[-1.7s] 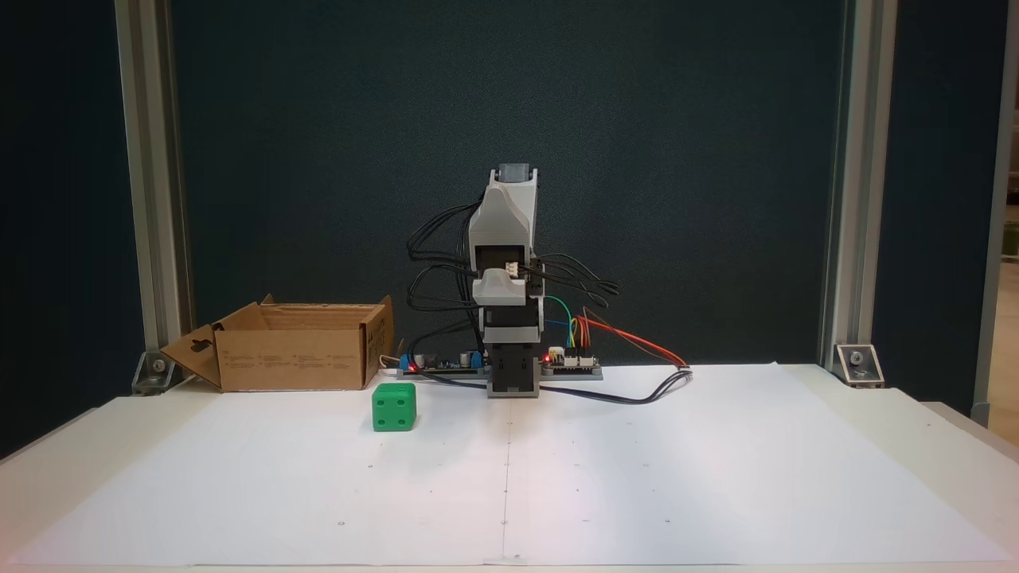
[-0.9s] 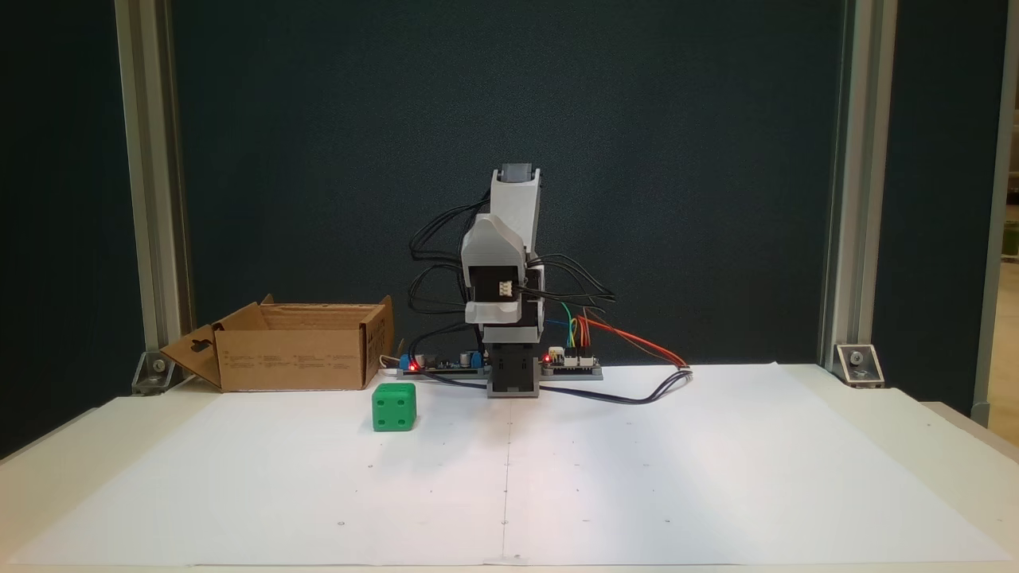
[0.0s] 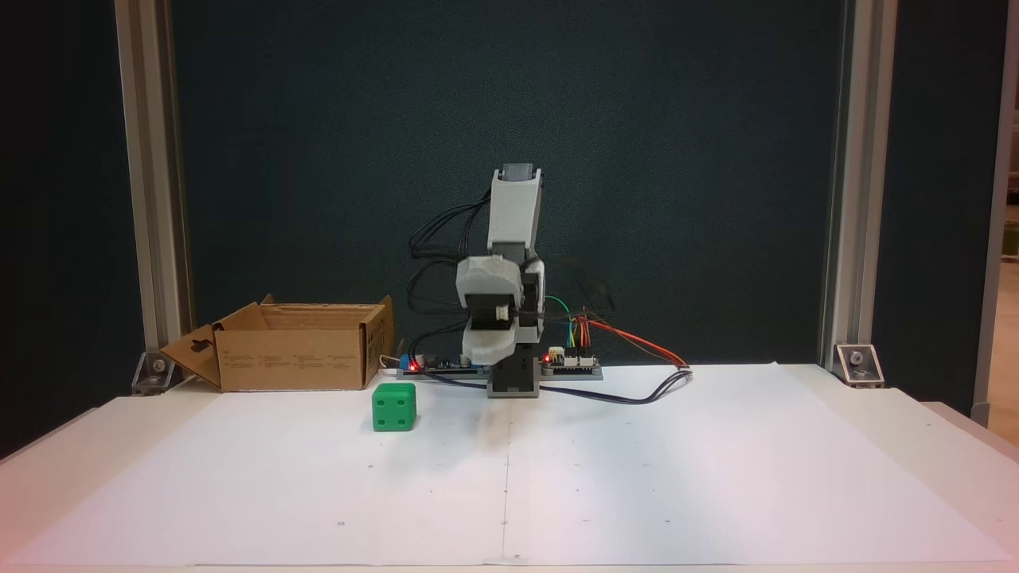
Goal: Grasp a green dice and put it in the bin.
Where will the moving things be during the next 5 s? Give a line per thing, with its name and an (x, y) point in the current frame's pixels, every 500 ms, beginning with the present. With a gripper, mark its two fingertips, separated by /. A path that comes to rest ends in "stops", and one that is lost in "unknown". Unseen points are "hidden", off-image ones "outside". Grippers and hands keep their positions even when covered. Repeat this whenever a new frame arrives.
gripper: (487, 249)/(490, 319) (476, 303)/(484, 355) (399, 263)/(432, 295) (411, 282)/(447, 284) (385, 295)/(416, 289) (376, 324)/(398, 312) (365, 371)/(389, 353) (380, 388)/(400, 369) (385, 404)/(400, 385) (380, 416)/(396, 397) (377, 426)/(393, 406)

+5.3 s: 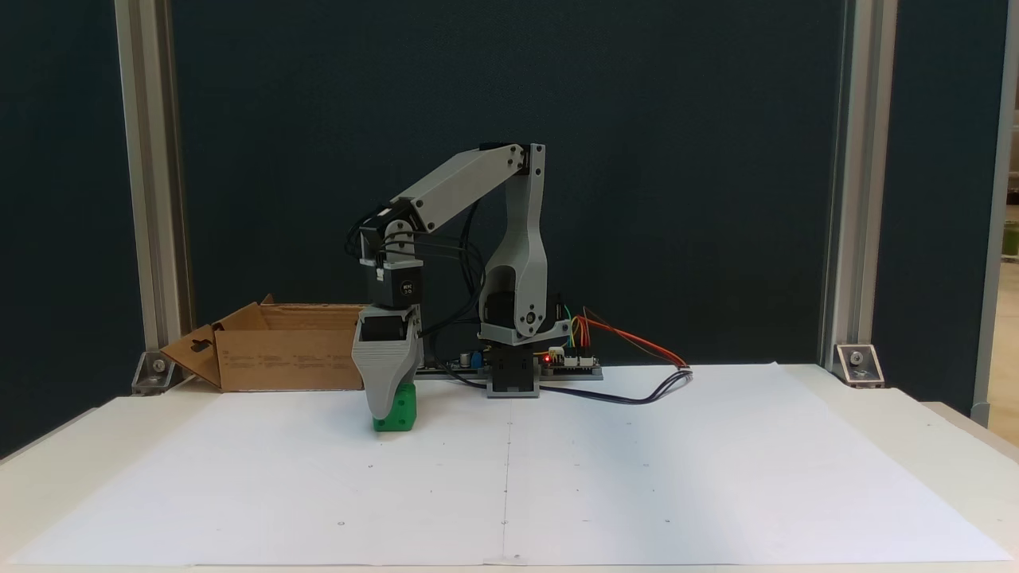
green dice: (395, 406) (395, 406) (395, 406) (394, 387) (392, 334) (375, 242) (312, 224) (293, 282) hidden hidden hidden
gripper: (377, 433)/(393, 413) (376, 436)/(390, 418) (377, 440)/(390, 424) (381, 438)/(388, 428) (371, 342)/(381, 342) (331, 248)/(357, 256) (267, 218)/(294, 230) (262, 288)/(285, 295) (233, 284)/(283, 297) (202, 213)/(259, 241) (367, 186)/(401, 233)

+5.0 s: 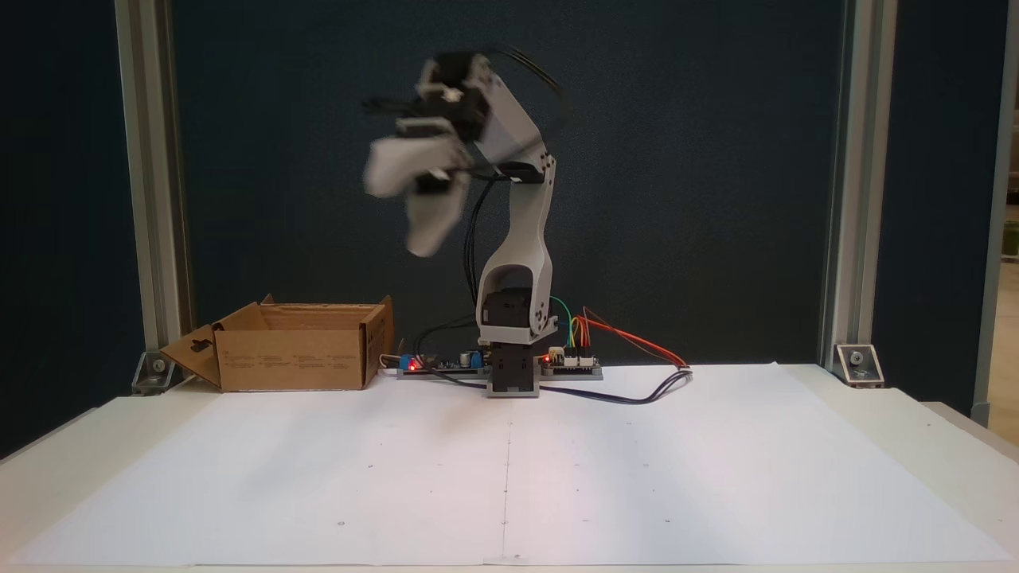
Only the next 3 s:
gripper: (367, 186)/(401, 233) (475, 298)/(483, 340) (521, 375)/(518, 416) (501, 303)/(501, 368) (498, 218)/(495, 288) (499, 218)/(496, 288) unknown

